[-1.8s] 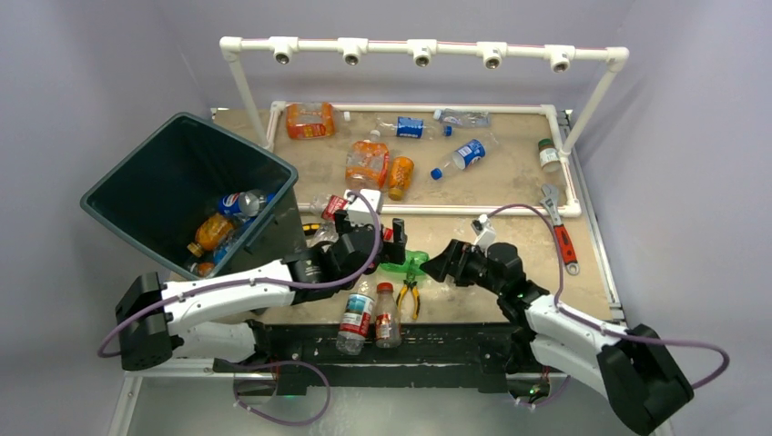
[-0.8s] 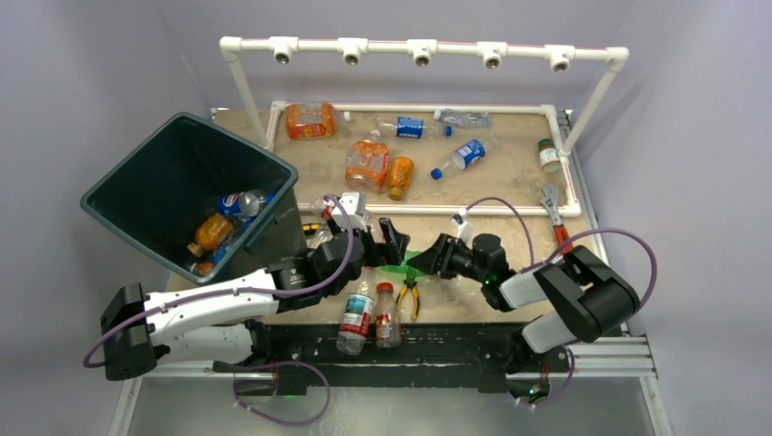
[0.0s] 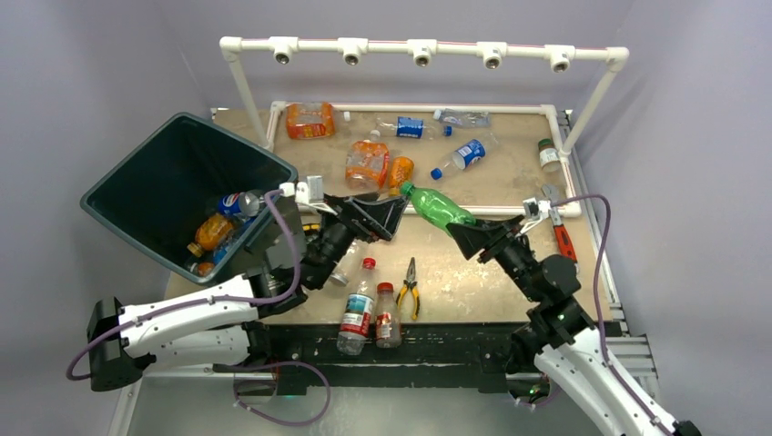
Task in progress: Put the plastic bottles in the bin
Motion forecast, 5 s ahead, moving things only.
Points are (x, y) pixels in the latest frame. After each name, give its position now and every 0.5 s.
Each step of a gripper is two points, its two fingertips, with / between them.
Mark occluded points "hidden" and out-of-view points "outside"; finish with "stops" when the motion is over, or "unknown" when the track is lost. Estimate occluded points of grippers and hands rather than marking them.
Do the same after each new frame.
green plastic bottle: (439, 210) (463, 217) (464, 222) (463, 222) (464, 222) (393, 164) (324, 113) hidden hidden hidden hidden
robot's left gripper: (378, 191)/(406, 196) (420, 195)/(436, 208) (436, 189)/(443, 199) (446, 192)/(455, 203) (450, 191)/(455, 196) (413, 116)/(425, 122) (299, 70)/(318, 71) (261, 76)/(282, 76) (217, 89)/(237, 87) (194, 106)/(210, 103) (169, 130)/(216, 115)
robot's right gripper: (449, 223)/(461, 218) (474, 237)/(482, 224) (474, 243)/(481, 227) (474, 244)/(480, 227) (474, 245)/(480, 226) (478, 243)/(496, 215) (473, 242)/(496, 221) (469, 243)/(492, 226) (457, 241)/(479, 227) stops

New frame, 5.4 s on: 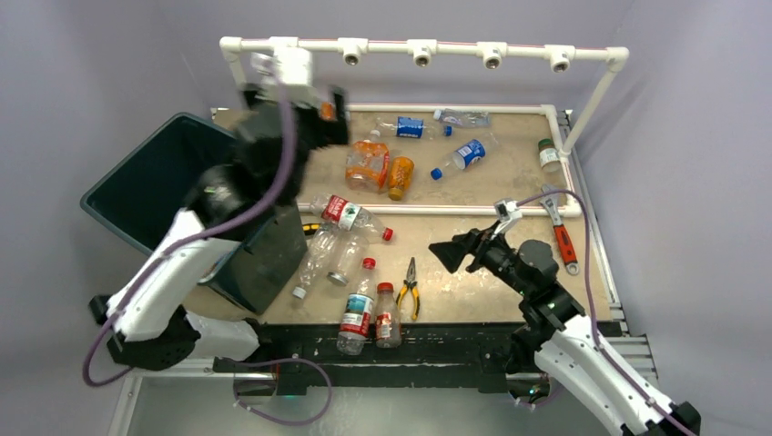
small clear bottle with red cap: (387, 316) (387, 316) (386, 316) (385, 316) (386, 316) (387, 317) (389, 312) (396, 297) (424, 264) (428, 263) (424, 271)
robot's left gripper: (289, 103)/(343, 106) (366, 206)/(407, 223) (352, 225)/(393, 229) (353, 231)/(392, 234) (359, 236)/(397, 239) (361, 237)/(399, 241) (362, 238)/(400, 241) (367, 232)/(404, 234) (378, 198)/(414, 209) (417, 231)/(442, 258) (413, 236)/(435, 262)
robot's right gripper: (430, 245)/(452, 237) (403, 286)/(423, 276) (393, 317)/(415, 307) (381, 319)/(405, 311) (378, 323)/(401, 314) (381, 335)/(404, 327) (379, 339)/(398, 333) (389, 321)/(404, 313) (408, 287)/(422, 275) (410, 288)/(421, 270) (406, 300)/(413, 279)

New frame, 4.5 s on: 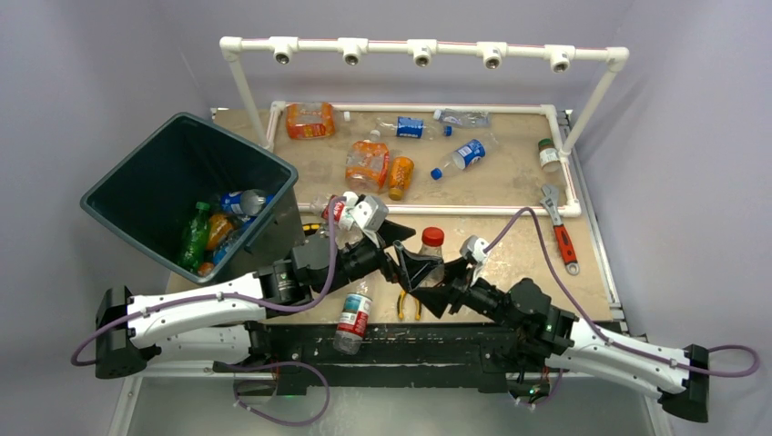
small clear bottle with red cap: (428, 263) (423, 272) (420, 276) hidden hidden hidden hidden hidden hidden hidden hidden
robot's left gripper: (417, 231)/(442, 259) (413, 236)/(436, 262) (429, 246)/(442, 262) (433, 248)/(442, 259) (441, 195)/(454, 207) (302, 52)/(325, 52) (225, 91)/(247, 85) (211, 132)/(232, 126) (222, 141)/(242, 135) (230, 140)/(249, 137) (210, 170)/(234, 164)
robot's right gripper: (409, 289)/(420, 270) (406, 301)/(413, 279) (403, 307)/(409, 285) (407, 305)/(413, 283) (412, 296)/(425, 265) (413, 283)/(431, 262) (414, 282)/(433, 262) (421, 272)/(444, 258) (422, 270)/(445, 255) (421, 272)/(445, 258) (411, 274)/(437, 261)

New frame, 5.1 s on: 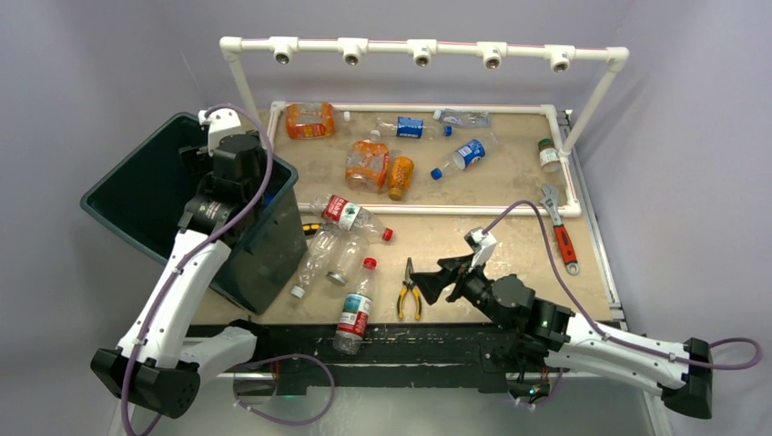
large bottle with teal and red label: (355, 310) (355, 310) (355, 310) (350, 310) (343, 307) (344, 300) (346, 299) (348, 302) (354, 304) (395, 292) (426, 277)
robot's left gripper: (200, 170)/(242, 159) (220, 127)/(267, 121) (270, 146)/(310, 146) (353, 143)/(398, 157) (322, 169)/(368, 175) (322, 174)/(367, 177) (319, 172)/(363, 172) (320, 175)/(364, 175) (322, 176)/(366, 176) (331, 153)/(376, 162) (404, 188)/(429, 224)
robot's right gripper: (411, 274)/(437, 260) (398, 282)/(424, 269) (366, 300)/(393, 287) (354, 302)/(380, 291) (342, 297)/(365, 290) (355, 287)/(382, 285) (362, 274)/(388, 286) (350, 266)/(371, 280) (369, 273)/(382, 280) (409, 256)/(425, 253) (436, 247)/(450, 237)

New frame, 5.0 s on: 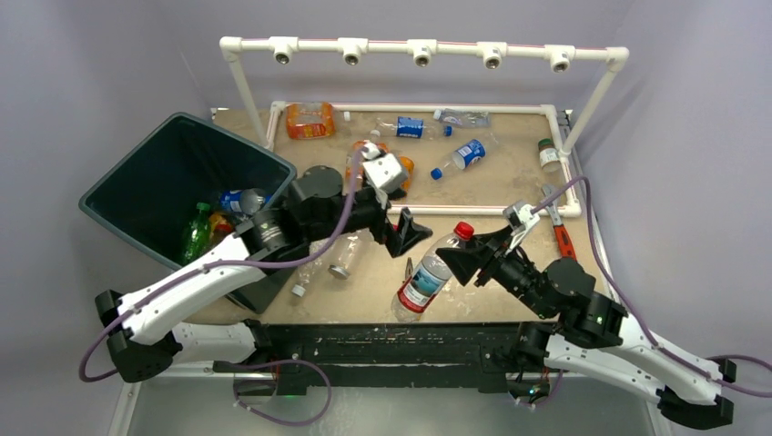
large bottle with teal and red label: (428, 276) (429, 273) (422, 271) (423, 267) (427, 242) (429, 227) (428, 226) (424, 228) (407, 210) (319, 174) (207, 133)
robot's left gripper: (408, 195)/(431, 232) (417, 234)/(426, 274) (434, 251)/(437, 286) (438, 260)/(438, 272) (431, 224)/(433, 238) (437, 214)/(440, 237) (409, 160)/(421, 198) (430, 179)/(443, 202) (426, 175)/(434, 186) (233, 74)/(255, 72) (184, 76)/(203, 73)
robot's right gripper: (437, 248)/(452, 237) (436, 246)/(449, 231) (425, 247)/(438, 229) (426, 257)/(446, 222) (442, 273)/(457, 236) (410, 259)/(419, 238) (410, 263)/(419, 242) (408, 263)/(416, 243) (403, 272)/(418, 237) (412, 275)/(428, 240) (410, 277)/(427, 246)

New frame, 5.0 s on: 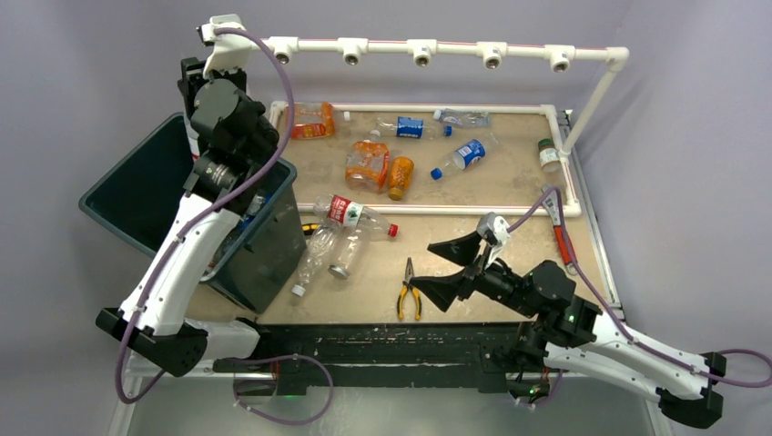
large bottle with teal and red label: (198, 130) hidden (226, 202) stops
clear bottle with silver lid: (349, 253) (349, 253) (349, 253) (349, 253) (349, 253) hidden hidden hidden hidden hidden (392, 257)
robot's left gripper: (182, 79)/(200, 76) (175, 110)/(219, 100) (182, 87)/(236, 71) (381, 165)/(426, 184) (352, 213)/(393, 217) (362, 229)/(401, 228) (356, 232)/(394, 228) (359, 231)/(396, 227) (361, 233)/(398, 228) (365, 233)/(401, 228) (395, 215)/(430, 214)
robot's right gripper: (410, 278)/(427, 247) (405, 283)/(422, 255) (402, 272)/(424, 250) (404, 251)/(434, 244) (398, 255)/(425, 251) (383, 236)/(408, 231) (349, 247)/(371, 249) (350, 244)/(370, 258) (339, 238)/(356, 253) (352, 245)/(368, 255) (397, 238)/(413, 236)

